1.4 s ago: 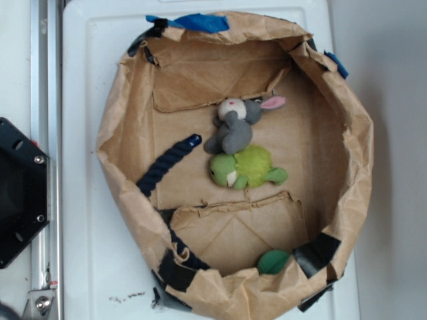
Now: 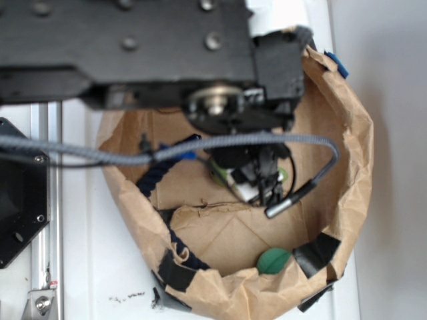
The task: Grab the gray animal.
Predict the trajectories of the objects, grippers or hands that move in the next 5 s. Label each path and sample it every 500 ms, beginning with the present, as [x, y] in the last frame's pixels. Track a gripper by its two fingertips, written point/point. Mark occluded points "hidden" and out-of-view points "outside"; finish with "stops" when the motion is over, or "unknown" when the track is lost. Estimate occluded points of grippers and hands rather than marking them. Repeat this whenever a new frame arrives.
gray plush bunny: hidden [238, 125] [238, 125] [238, 126] [240, 126] [239, 128] [233, 138] [228, 137] [235, 140] [237, 139] [238, 139]
green plush turtle: [246, 167] [246, 167] [246, 167] [247, 174] [248, 181] stops
robot's right gripper: [209, 99]/[252, 162] [226, 90]/[267, 144] [230, 97]/[275, 138] [221, 97]/[269, 128] [228, 104]/[263, 130] [231, 106]/[263, 131] [231, 121]/[260, 160] [222, 108]/[238, 162] [242, 101]/[243, 161] [245, 96]/[246, 156] [243, 93]/[246, 153]

